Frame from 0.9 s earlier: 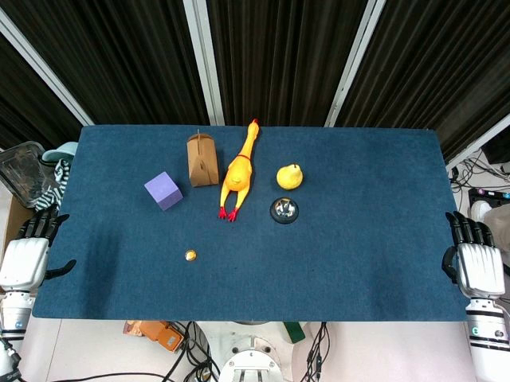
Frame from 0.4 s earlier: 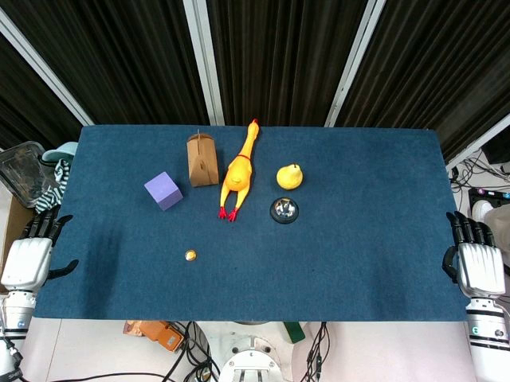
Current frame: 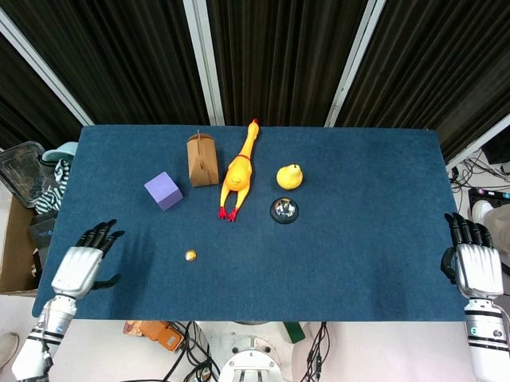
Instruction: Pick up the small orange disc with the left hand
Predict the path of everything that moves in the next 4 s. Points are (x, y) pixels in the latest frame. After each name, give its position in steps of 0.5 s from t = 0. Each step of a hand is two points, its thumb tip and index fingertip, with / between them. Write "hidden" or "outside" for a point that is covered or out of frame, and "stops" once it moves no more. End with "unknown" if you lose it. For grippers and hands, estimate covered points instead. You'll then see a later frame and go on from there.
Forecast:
small orange disc: (190, 255) (190, 255) (190, 255) (190, 255) (190, 256) (189, 257) (188, 255) (175, 237) (140, 197)
left robot hand: (120, 276)/(124, 232) (167, 274)/(179, 235) (175, 270)/(186, 240) (180, 273)/(191, 247) (185, 270)/(195, 249) (185, 265)/(192, 251) (184, 262)/(189, 249) (171, 244)/(176, 231) (136, 203)/(143, 189)

